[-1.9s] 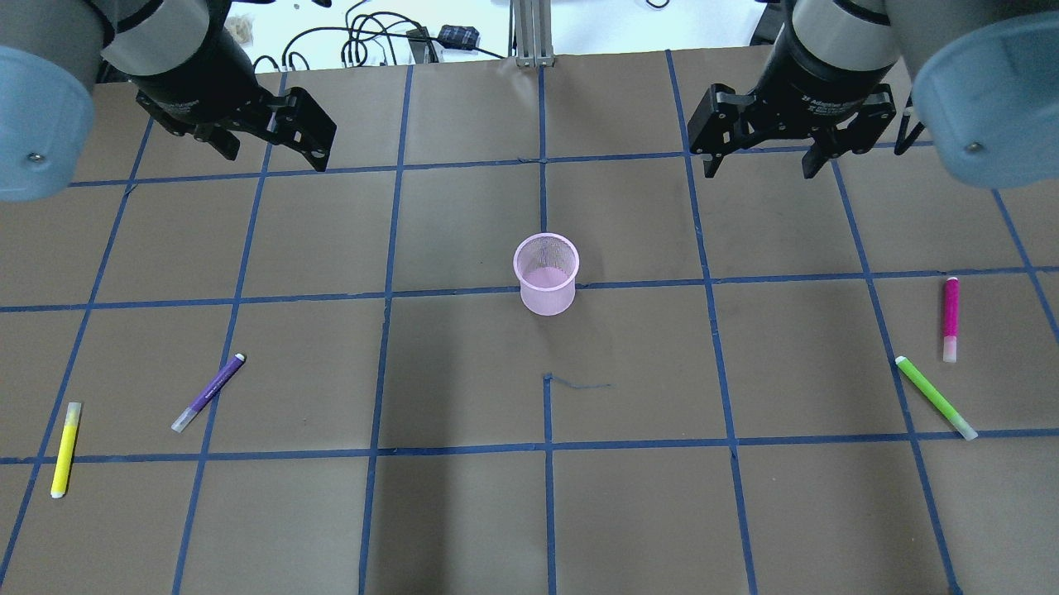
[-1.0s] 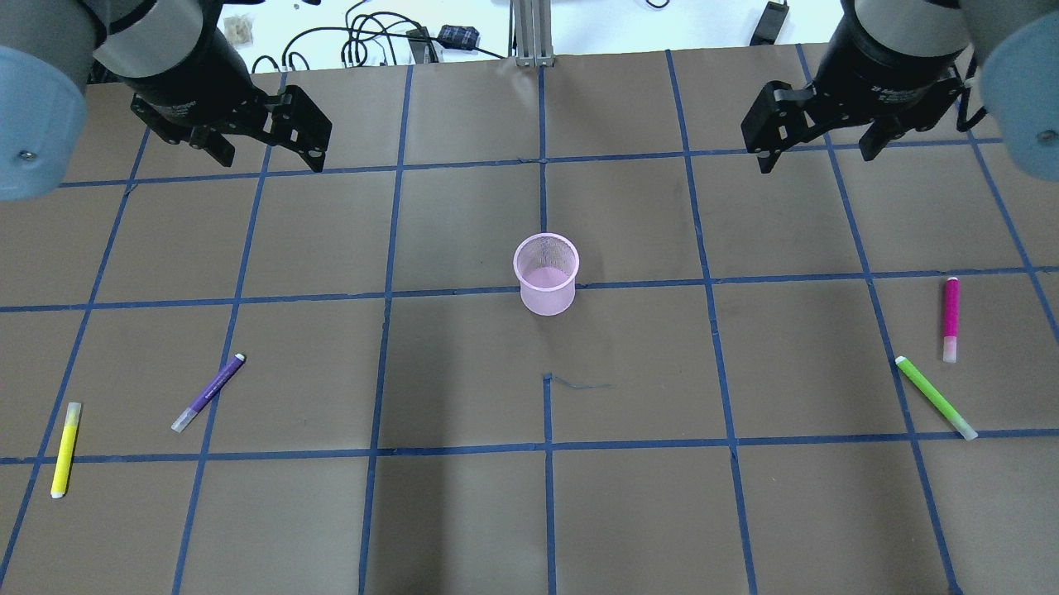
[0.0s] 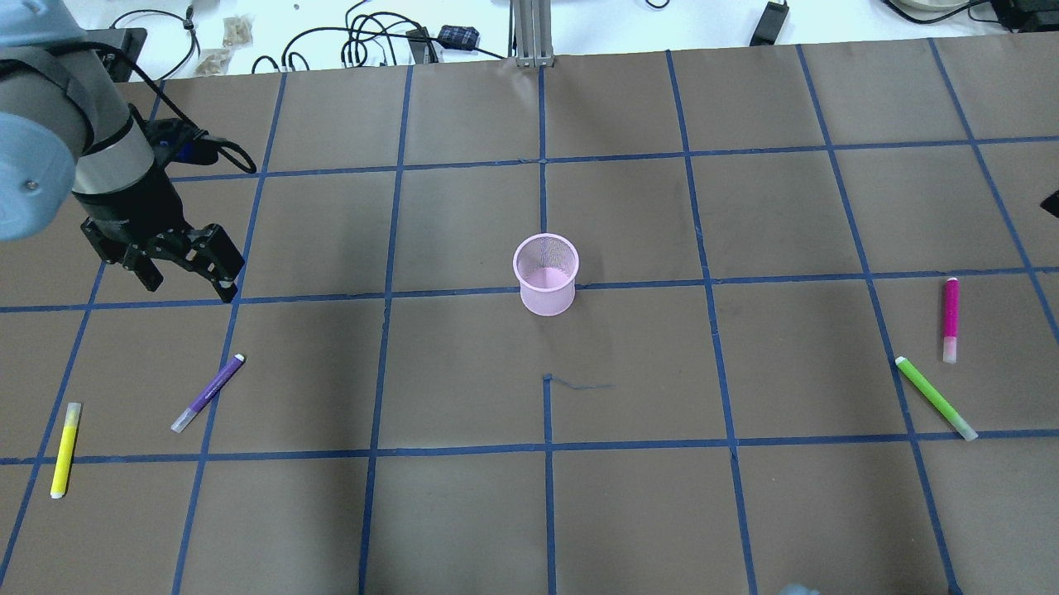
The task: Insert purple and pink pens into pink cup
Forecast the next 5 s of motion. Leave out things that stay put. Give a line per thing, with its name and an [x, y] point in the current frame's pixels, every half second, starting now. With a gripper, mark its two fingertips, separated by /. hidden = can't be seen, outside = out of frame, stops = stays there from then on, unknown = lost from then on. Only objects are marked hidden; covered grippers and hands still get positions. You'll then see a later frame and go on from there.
purple pen: [209, 392] [209, 392] [209, 392] [209, 392] [209, 392] [207, 389] [202, 378] [197, 368] [196, 354] [197, 336] [198, 318]
pink pen: [950, 319] [950, 319] [950, 319] [950, 319] [950, 319] [952, 317] [960, 312] [968, 307] [946, 282] [900, 241] [853, 200]
robot's left gripper: [164, 283]/[233, 293] [166, 324]/[225, 339] [190, 346]/[241, 364] [203, 354]/[249, 373] [209, 356]/[254, 375] [215, 359]/[247, 376] [215, 364]/[222, 369] [210, 346]/[217, 351] [212, 335]/[219, 339] [213, 306]/[220, 311] [211, 286]/[219, 290]
robot's right gripper: [1042, 205]/outside outside outside/[1008, 241] [1005, 282]/[953, 242] [994, 307]/[940, 273] [983, 315]/[935, 285] [981, 319]/[940, 295] [967, 310]/[956, 304] [1011, 272]/[1000, 264] [1013, 227]/[1003, 216] [850, 190]/[845, 177]

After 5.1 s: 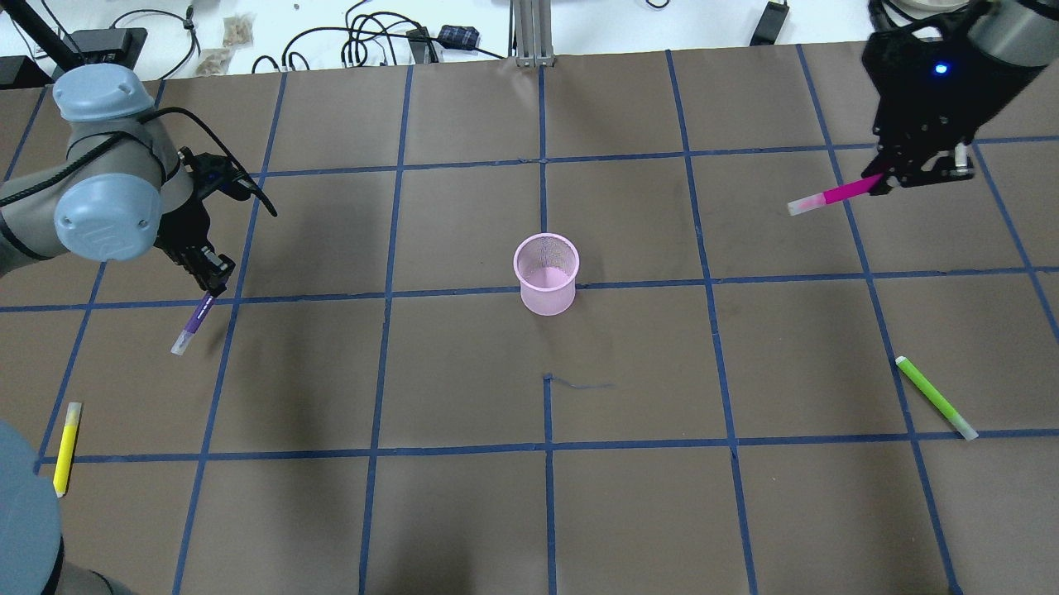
purple pen: [199, 314] [220, 294] [240, 274] [250, 267] [267, 252] [270, 248] [270, 243] [323, 211] [401, 196] [484, 185] [540, 199]
pink pen: [844, 192] [719, 207] [602, 223] [596, 242] [579, 264] [564, 271] [543, 270] stops
robot's left gripper: [211, 282]/[218, 287] [229, 260]/[236, 264] [246, 249]/[254, 253] [253, 243]/[260, 247] [270, 226]/[277, 230] [271, 223]/[279, 226] [270, 218]/[278, 222] [315, 185]/[324, 188] [420, 155]/[430, 157] [503, 147]/[513, 146] [530, 173]/[541, 173]
robot's right gripper: [815, 188]/[810, 175] [686, 213]/[685, 200] [628, 220]/[628, 207] [610, 245]/[609, 233] [594, 264]/[594, 252] [590, 264]/[589, 250] [590, 271]/[589, 218] [693, 190]/[707, 129] [793, 173]/[849, 124] [769, 167]/[862, 163] [758, 137]/[850, 141]

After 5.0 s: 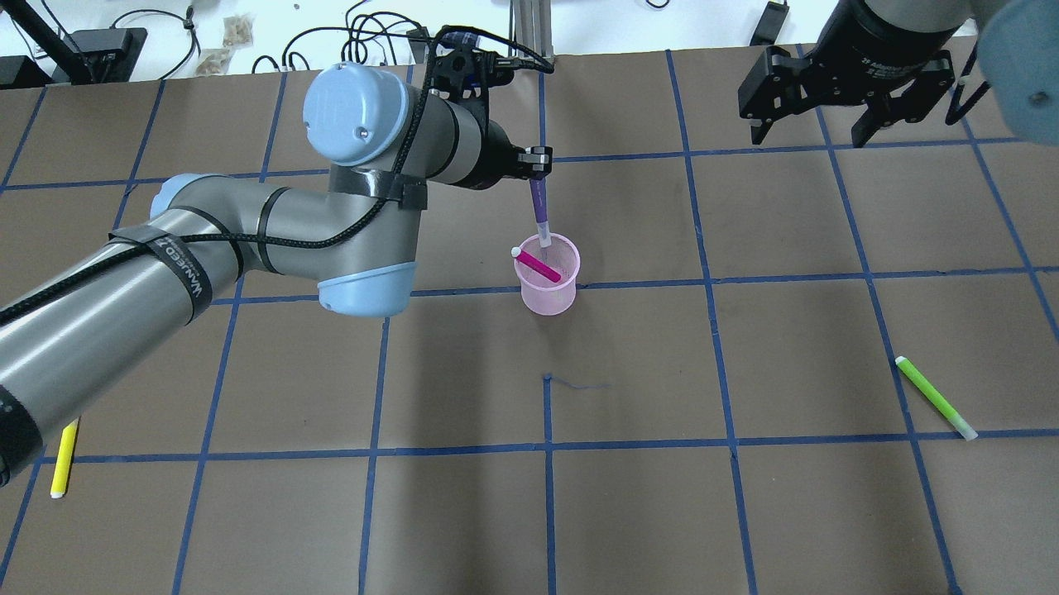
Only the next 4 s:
purple pen: [539, 197] [547, 222] [545, 235] [560, 262] stops
robot's left gripper: [529, 169]/[540, 169] [540, 198]/[550, 199] [536, 207]/[546, 208] [512, 206]/[561, 209] [445, 146]/[511, 143] [316, 149]/[391, 148] [256, 185]/[337, 189] [241, 171]/[323, 177] [239, 169]/[321, 175]

